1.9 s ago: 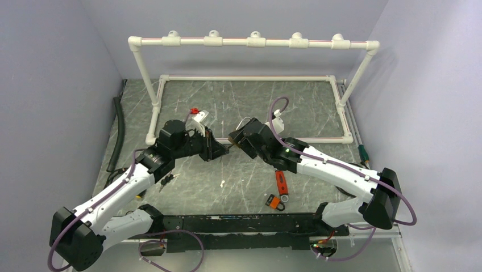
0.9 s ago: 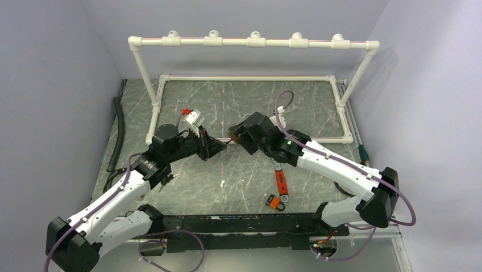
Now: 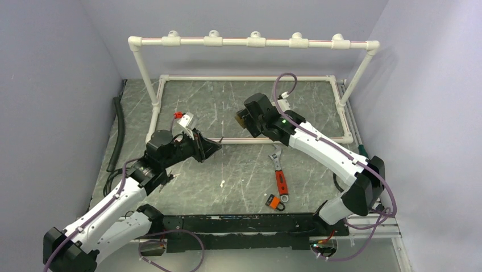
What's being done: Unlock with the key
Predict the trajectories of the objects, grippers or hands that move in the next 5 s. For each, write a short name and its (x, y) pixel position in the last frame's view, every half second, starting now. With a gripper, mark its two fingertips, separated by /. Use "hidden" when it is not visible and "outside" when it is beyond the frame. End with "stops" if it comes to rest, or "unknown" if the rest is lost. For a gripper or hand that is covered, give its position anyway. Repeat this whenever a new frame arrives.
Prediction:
brass padlock with long shackle: (245, 116) (238, 122) (234, 125) (232, 126) (231, 126) (230, 126) (230, 126) stops
robot's right gripper: (239, 114)/(247, 125) (227, 123)/(235, 134) (224, 122)/(231, 133) (223, 123)/(230, 134) (222, 124)/(229, 134) stops

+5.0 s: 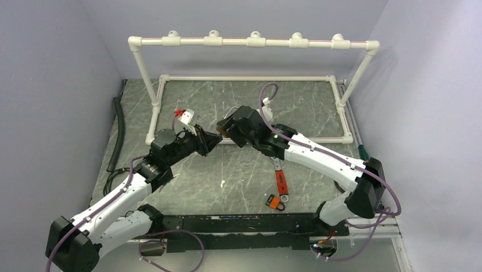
brass padlock with long shackle: (227, 125) (227, 125) (222, 129) (219, 131) (218, 128) (217, 129) (216, 130) (217, 130) (219, 129) stops
silver keys on ring: (221, 136) (221, 136) (216, 140) (213, 143) (211, 141) (209, 143) (208, 145) (208, 147) stops
robot's left gripper: (220, 136)/(221, 136) (220, 136)/(221, 136) (210, 133)/(222, 139) (212, 135)/(222, 139) (218, 133)/(220, 134) (213, 139)/(215, 140) (212, 139)/(213, 139) (218, 137)/(219, 138) stops
robot's right gripper: (219, 125)/(228, 134) (219, 125)/(228, 134) (214, 132)/(223, 140) (214, 134)/(223, 142) (211, 130)/(220, 138) (211, 118)/(226, 131) (230, 128)/(239, 132) (225, 133)/(226, 131) (229, 137)/(230, 134) (224, 137)/(226, 134) (216, 129)/(217, 127)

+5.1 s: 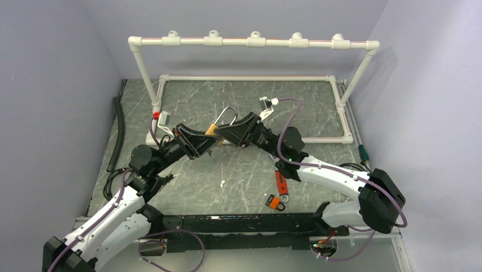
brass padlock with long shackle: (220, 128) (219, 127) (218, 126) (221, 128) (223, 130) (226, 132) (230, 131) stops
silver keys on ring: (210, 149) (209, 149) (209, 147) (212, 148) (215, 149) (218, 150) (221, 149) stops
robot's left gripper: (220, 135)/(220, 136) (220, 134)/(220, 135) (220, 133)/(220, 134) (219, 133)/(221, 138) (218, 136)/(222, 142) (215, 141)/(224, 147) (210, 140)/(218, 148) (216, 142)/(222, 147) (219, 141)/(222, 145) stops
robot's right gripper: (214, 129)/(215, 128) (213, 128)/(213, 127) (213, 126)/(213, 125) (211, 128)/(212, 127) (214, 130)/(215, 130) (220, 131)/(222, 131) (224, 129)/(226, 130) stops

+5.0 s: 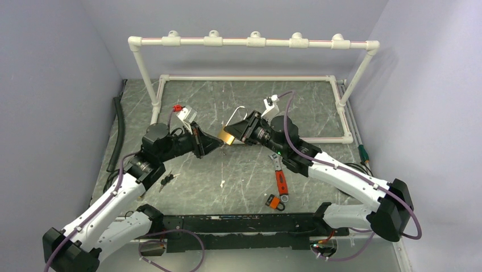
brass padlock with long shackle: (231, 128) (230, 129) (230, 129) (232, 132) (234, 139) (238, 146) (237, 147) (235, 146) (231, 148) (225, 149) (223, 152)
silver keys on ring: (222, 145) (221, 145) (221, 145) (223, 149) (225, 156) (228, 164) (226, 165) (224, 166) (219, 166) (214, 164) (212, 166)
robot's left gripper: (222, 141)/(222, 141) (222, 141)/(222, 141) (214, 137)/(220, 141) (203, 133)/(218, 145) (213, 137)/(224, 150) (228, 147)/(229, 159) (231, 150)/(231, 155) (230, 153)/(230, 153) (224, 154)/(225, 155) (218, 153)/(219, 154) (217, 158)/(218, 158)
robot's right gripper: (225, 128)/(227, 129) (226, 128)/(228, 129) (225, 129)/(228, 130) (228, 130)/(230, 131) (226, 140)/(228, 140) (231, 148)/(232, 146) (228, 148)/(228, 146) (228, 148)/(229, 144) (236, 138)/(244, 128) (231, 137)/(240, 130) (235, 137)/(247, 132)

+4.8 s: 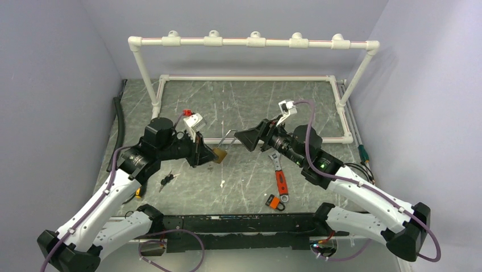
brass padlock with long shackle: (222, 150) (225, 156) (225, 156) (220, 151) (214, 146) (211, 145) (207, 148) (204, 153) (205, 160) (208, 162) (213, 162)
silver keys on ring: (212, 164) (213, 170) (213, 168) (208, 162) (203, 156) (201, 154) (198, 158) (197, 163) (194, 167) (194, 167) (197, 165)
robot's left gripper: (217, 155)/(217, 156) (219, 162)/(219, 163) (219, 162)/(220, 162) (214, 155)/(214, 156) (197, 146)/(203, 149) (177, 142)/(196, 149) (172, 140)/(192, 146) stops
robot's right gripper: (235, 134)/(248, 130) (232, 137)/(238, 131) (227, 141)/(228, 139) (224, 139)/(225, 139) (215, 138)/(216, 138) (213, 142)/(214, 143) (209, 147)/(210, 147) (206, 153)/(207, 152) (211, 159)/(212, 159) (219, 162)/(220, 162) (226, 160)/(228, 160)

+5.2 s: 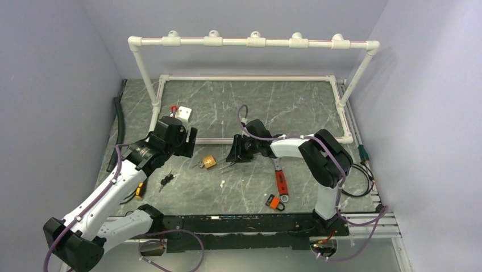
small orange and black padlock: (275, 203) (275, 203) (275, 203) (275, 203) (274, 202) (274, 202) (272, 201) (272, 202) (272, 202) (270, 200) (265, 195)
robot's right gripper: (227, 160)/(232, 161) (231, 157)/(242, 158) (241, 148)/(259, 146) (261, 148)/(281, 151) (268, 181)/(286, 195) (267, 191)/(282, 202) (263, 189)/(277, 197) (260, 192)/(275, 195) (261, 196)/(275, 197) (262, 198)/(272, 198) (249, 189)/(259, 186)

